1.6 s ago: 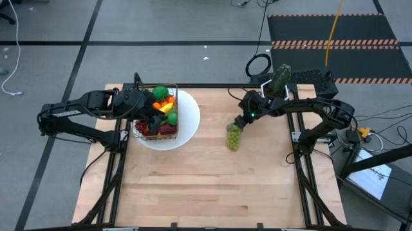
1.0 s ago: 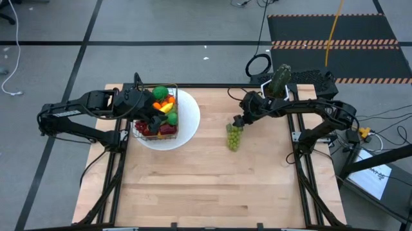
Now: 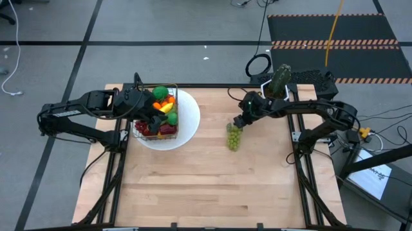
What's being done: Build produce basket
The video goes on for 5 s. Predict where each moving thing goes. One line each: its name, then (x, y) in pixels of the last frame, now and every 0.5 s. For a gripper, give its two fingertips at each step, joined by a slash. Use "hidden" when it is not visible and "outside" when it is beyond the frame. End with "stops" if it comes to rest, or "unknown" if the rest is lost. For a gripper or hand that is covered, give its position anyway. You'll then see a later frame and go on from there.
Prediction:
green grape bunch: (234, 137) (228, 133) (225, 122) (226, 110) (228, 110) (226, 112) (227, 115) (224, 112) (223, 112) (222, 114) (221, 115)
robot's left gripper: (165, 114)/(168, 118) (168, 112)/(170, 116) (170, 111)/(173, 114) (176, 111)/(177, 115) (176, 107)/(178, 110) (175, 103)/(177, 106) (178, 103)/(181, 106) (190, 104)/(192, 108) (191, 107)/(193, 112) (192, 112)/(193, 118) (192, 118)/(193, 129)
robot's right gripper: (234, 124)/(234, 124) (229, 122)/(229, 122) (225, 113)/(225, 113) (231, 95)/(231, 95) (231, 99)/(231, 99) (231, 103)/(231, 103) (230, 105)/(230, 105) (228, 102)/(228, 102) (224, 103)/(224, 103) (224, 108)/(224, 108) (226, 108)/(226, 108)

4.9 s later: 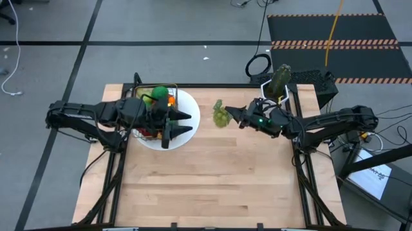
green grape bunch: (221, 115) (221, 117) (220, 119) (219, 121) (218, 121) (218, 122) (218, 123) stops
robot's left gripper: (192, 117)/(193, 128) (197, 117)/(198, 128) (219, 117)/(220, 129) (219, 105)/(223, 116) (220, 110)/(223, 121) (221, 108)/(224, 119) (223, 113)/(225, 121) (226, 116)/(227, 121) (226, 114)/(227, 121) (222, 110)/(224, 121) (222, 115)/(223, 122)
robot's right gripper: (226, 108)/(226, 108) (225, 102)/(225, 102) (223, 109)/(223, 109) (222, 112)/(222, 112) stops

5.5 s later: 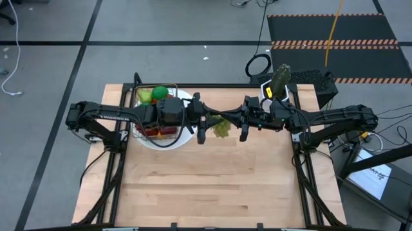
green grape bunch: (221, 126) (218, 122) (219, 123) (213, 117) (199, 102) (189, 93) (186, 92) (185, 87) (180, 79) (174, 74) (168, 93)
robot's left gripper: (222, 113)/(223, 120) (223, 113)/(224, 119) (224, 116)/(224, 116) (221, 109)/(221, 109) (201, 89)/(202, 89) (187, 82)/(187, 82) (187, 80)/(187, 80) (186, 77)/(187, 77) (181, 66)/(182, 66) (174, 62)/(174, 62) (163, 90)/(163, 90)
robot's right gripper: (221, 113)/(221, 113) (221, 113)/(221, 113) (221, 113)/(221, 113) (224, 109)/(225, 104) (238, 98)/(240, 89) (236, 104)/(238, 95) (235, 105)/(238, 96) (235, 104)/(238, 95) (237, 95)/(241, 87) stops

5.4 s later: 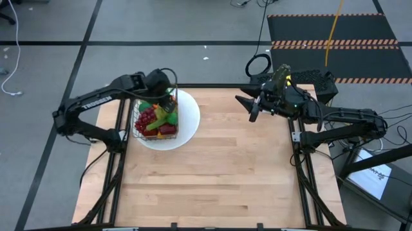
robot's left gripper: (168, 99)/(169, 100) (165, 94)/(166, 95) (159, 83)/(167, 87) (149, 76)/(155, 80) (142, 81)/(147, 86) (163, 104)/(163, 105) (169, 113)/(170, 113) (168, 120)/(168, 120) (163, 135)/(163, 136) (157, 136)/(157, 136) (155, 136)/(155, 136)
robot's right gripper: (236, 95)/(240, 89) (235, 101)/(237, 94) (235, 104)/(237, 97) (245, 111)/(245, 101) (255, 108)/(255, 107) (252, 117)/(252, 117) (246, 121)/(246, 121) (251, 128)/(251, 128) (253, 131)/(253, 131) (256, 130)/(256, 130) (258, 130)/(258, 130)

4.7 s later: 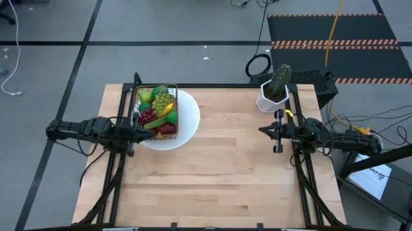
robot's right gripper: (258, 130)/(258, 130) (257, 132)/(257, 132) (257, 139)/(257, 139) (257, 137)/(257, 137) stops

